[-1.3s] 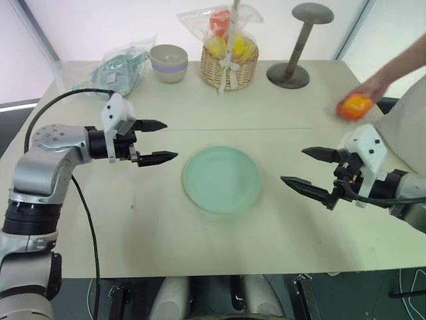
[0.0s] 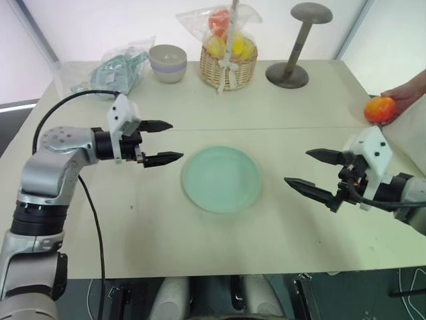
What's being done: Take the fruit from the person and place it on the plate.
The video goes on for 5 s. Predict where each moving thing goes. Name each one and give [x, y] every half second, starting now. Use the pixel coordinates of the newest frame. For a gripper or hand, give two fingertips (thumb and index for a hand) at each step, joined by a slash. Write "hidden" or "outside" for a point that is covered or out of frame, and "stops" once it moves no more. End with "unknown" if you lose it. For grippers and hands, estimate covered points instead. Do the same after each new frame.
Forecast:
orange-red round fruit: [379, 109] [296, 75] [228, 56] [216, 71] [218, 69] [212, 79] [212, 79] [208, 80] [195, 109] [197, 149] [206, 164]
left gripper: [174, 126]/[184, 154] [176, 124]/[187, 151] [176, 112]/[193, 134] [176, 87]/[204, 100] [194, 75]/[222, 90] [202, 63]/[231, 81] [203, 64]/[233, 79] [199, 64]/[230, 79] [191, 91]/[214, 113] [201, 131]/[211, 159] [216, 148]/[218, 175]
right gripper: [306, 152]/[284, 178] [309, 150]/[286, 176] [310, 145]/[287, 171] [308, 137]/[284, 164] [306, 129]/[280, 155] [308, 118]/[280, 142] [308, 119]/[280, 142] [307, 121]/[280, 145] [306, 127]/[281, 152] [302, 136]/[279, 161] [300, 139]/[278, 165]
human hand: [381, 94]/[376, 113] [296, 54]/[295, 86] [225, 33]/[230, 72] [210, 49]/[221, 87] [212, 47]/[223, 85] [205, 58]/[217, 92] [205, 60]/[216, 95] [208, 50]/[214, 99] [281, 72]/[284, 105] [374, 108]/[376, 118] [391, 112]/[391, 125]

